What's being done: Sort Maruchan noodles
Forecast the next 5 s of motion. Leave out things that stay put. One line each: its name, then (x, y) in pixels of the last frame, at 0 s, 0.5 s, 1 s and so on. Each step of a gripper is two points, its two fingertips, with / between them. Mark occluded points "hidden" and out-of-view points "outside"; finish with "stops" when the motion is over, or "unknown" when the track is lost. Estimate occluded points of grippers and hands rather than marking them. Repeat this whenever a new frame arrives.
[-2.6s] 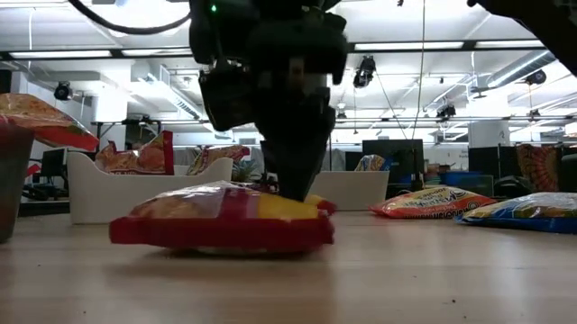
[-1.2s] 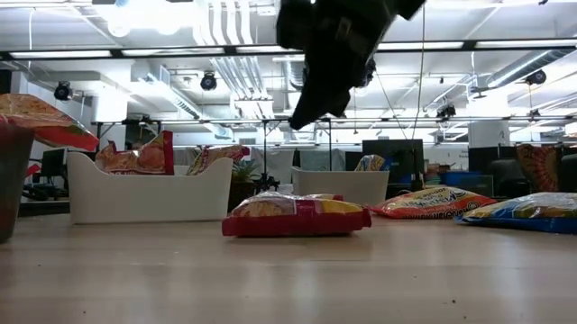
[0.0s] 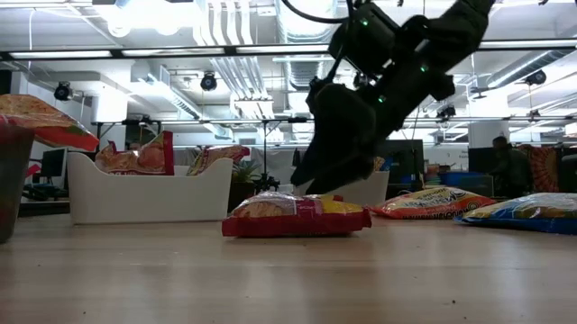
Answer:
dark red noodle packet: (296, 215) (296, 215) (295, 216) (291, 215) (277, 208) (249, 122) (228, 102) (210, 118) (188, 153) (183, 160) (183, 161)
robot's right gripper: (291, 182)/(305, 195) (289, 179)/(302, 193) (271, 198)/(286, 211) (263, 201)/(271, 210) (263, 185)/(263, 185) (246, 80)/(246, 80) (244, 66)/(244, 66) (213, 87)/(213, 87) (189, 118)/(191, 119) (183, 114)/(198, 117) (186, 127)/(191, 128)

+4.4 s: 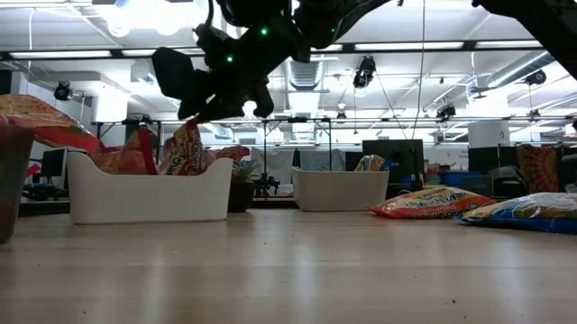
orange noodle packet: (433, 203) (433, 203) (433, 203) (433, 203) (433, 203) (433, 203) (433, 203) (425, 204) (418, 205) (410, 204) (402, 201)
robot's right gripper: (183, 114)/(198, 117) (183, 123)/(190, 124) (196, 107)/(202, 108) (261, 97)/(278, 101) (329, 120)/(350, 120) (394, 134)/(418, 138) (427, 159)/(454, 168) (430, 185)/(459, 197) (418, 200)/(445, 216) (414, 205)/(430, 215) (412, 204)/(413, 205)

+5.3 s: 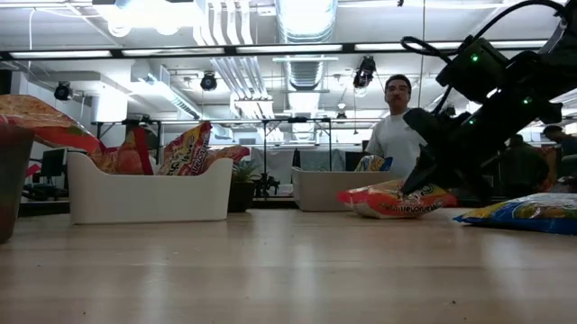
orange noodle packet: (398, 199) (376, 168) (354, 132) (297, 101) (205, 86) (113, 77) (32, 63) (8, 79) (9, 86) (5, 85) (1, 86)
robot's right gripper: (401, 193)/(402, 193) (376, 155)/(376, 155) (363, 112)/(363, 112) (315, 83)/(315, 83) (217, 53)/(217, 53) (124, 26)/(124, 26) (37, 26)/(37, 26) outside (30, 57)/(44, 80) (34, 61)/(41, 70) (26, 37)/(29, 43)

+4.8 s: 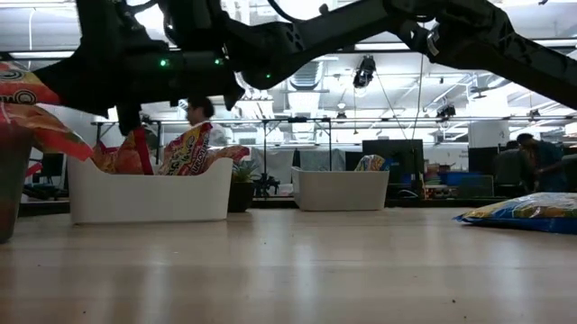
orange noodle packet: (0, 86) (2, 86) (2, 86) (2, 86) (2, 87) (2, 91) (2, 106) hidden hidden hidden hidden
robot's left gripper: outside outside outside outside (90, 12)/(90, 12) outside outside outside outside outside (217, 35)/(217, 35)
robot's right gripper: (23, 75)/(25, 78) outside outside outside outside outside outside outside outside (372, 56)/(371, 60) (534, 149)/(534, 151)

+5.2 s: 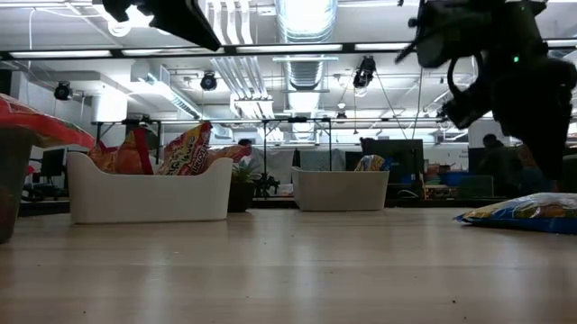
blue noodle packet: (531, 213) (422, 201) (388, 202) (388, 202) (388, 202) (387, 198) (376, 175) (364, 153) (351, 129) (335, 104) (318, 150)
robot's left gripper: (219, 49)/(219, 49) (229, 38)/(229, 38) (267, 50)/(267, 50) (324, 131)/(324, 131) (352, 193)/(352, 193) (354, 212)/(354, 212) (353, 213)/(353, 213) (343, 179)/(343, 179) (297, 47)/(297, 47) (255, 9)/(255, 9) (225, 14)/(225, 14)
robot's right gripper: (558, 178)/(557, 179) (393, 213)/(393, 213) (376, 142)/(376, 143) (439, 120)/(442, 130) (435, 155)/(452, 187) (396, 181)/(416, 217) (371, 186)/(382, 215) (371, 165)/(371, 167) (358, 86)/(358, 88) (340, 94)/(341, 95) (319, 139)/(321, 140)

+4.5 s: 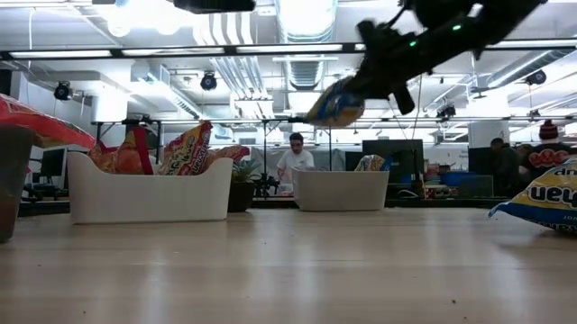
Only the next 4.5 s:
blue noodle packet: (335, 104) (318, 150) (316, 171) (320, 173) (321, 175) (322, 183) stops
blue noodle packet: (561, 197) (561, 197) (561, 197) (561, 197) (561, 197) (561, 197) (561, 197) (561, 197) (561, 197) (471, 199)
robot's left gripper: (255, 9)/(255, 9) (225, 14)/(225, 14) (222, 20)/(222, 20) (221, 24)/(221, 24) (221, 24)/(221, 24) (221, 23)/(221, 23) (222, 19)/(222, 19) (223, 9)/(223, 9) stops
robot's right gripper: (340, 94)/(341, 95) (319, 139)/(321, 140) (309, 163)/(313, 164) (323, 138)/(336, 139) (317, 138)/(317, 138) (331, 188)/(331, 188) (332, 141)/(332, 141) (406, 112)/(406, 112) outside (506, 169)/(506, 169)

